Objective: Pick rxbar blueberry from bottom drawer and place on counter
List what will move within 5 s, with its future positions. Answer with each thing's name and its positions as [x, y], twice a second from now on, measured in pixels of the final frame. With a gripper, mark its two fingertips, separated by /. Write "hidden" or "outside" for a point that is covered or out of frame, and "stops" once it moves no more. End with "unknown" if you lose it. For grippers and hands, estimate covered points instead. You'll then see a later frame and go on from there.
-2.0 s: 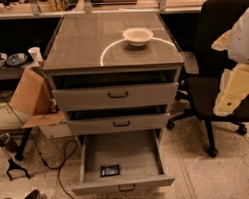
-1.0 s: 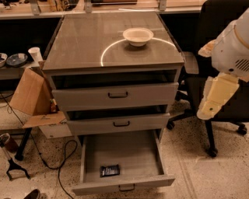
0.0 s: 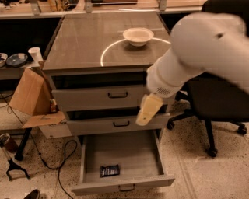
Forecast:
robot gripper: [141, 123]/[148, 71] [121, 136]/[123, 85] [101, 149]/[99, 100] [87, 157]/[81, 109] [85, 155]/[80, 110] [85, 159]/[80, 116] [87, 171]/[84, 133] [86, 176]/[86, 140] [87, 175]/[89, 140] [98, 171]/[102, 138] [107, 170]/[113, 140]

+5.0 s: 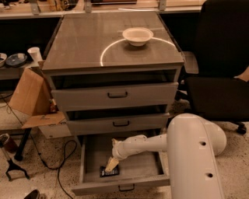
robot gripper: [107, 170]/[113, 140] [112, 174]/[118, 145] [116, 175]/[120, 147] [118, 174]/[121, 145] [117, 171]/[117, 143] [115, 170]/[113, 142] [114, 170]/[110, 141] [116, 174]/[114, 144] [117, 176]/[116, 147] [117, 178]/[116, 149] [116, 178]/[114, 150]

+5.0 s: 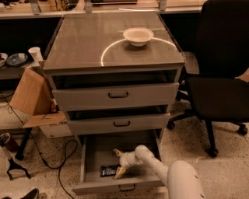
dark blue rxbar blueberry snack bar: [110, 171] [110, 171] [110, 171] [109, 169] [109, 168] [110, 168] [112, 167] [112, 160] [113, 156] [116, 152] [118, 147]
robot gripper: [116, 178]/[114, 150] [114, 179]/[112, 152] [112, 178]/[110, 154] [110, 173]/[109, 160] [109, 172]/[109, 162] [110, 172]/[110, 162] [112, 171]/[111, 161] [112, 165]/[112, 155] [114, 161]/[113, 150] [117, 157]/[116, 146] [120, 153]/[119, 141]

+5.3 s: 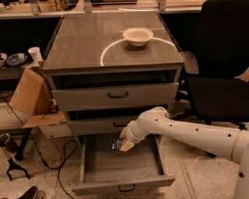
dark blue rxbar blueberry snack bar: [120, 144] [119, 139] [119, 133] [118, 116] [118, 102] [114, 83] [106, 59] [85, 50] [80, 38] [84, 29] [87, 27]
robot gripper: [121, 150]/[121, 137] [121, 145]/[120, 131] [120, 140]/[119, 126] [118, 123]/[118, 108] [118, 109]/[117, 94] [115, 90]/[114, 75] [107, 68]/[105, 51] [89, 57]/[84, 41] [84, 45]/[80, 30] [86, 36]/[84, 21] [89, 35]/[87, 19]

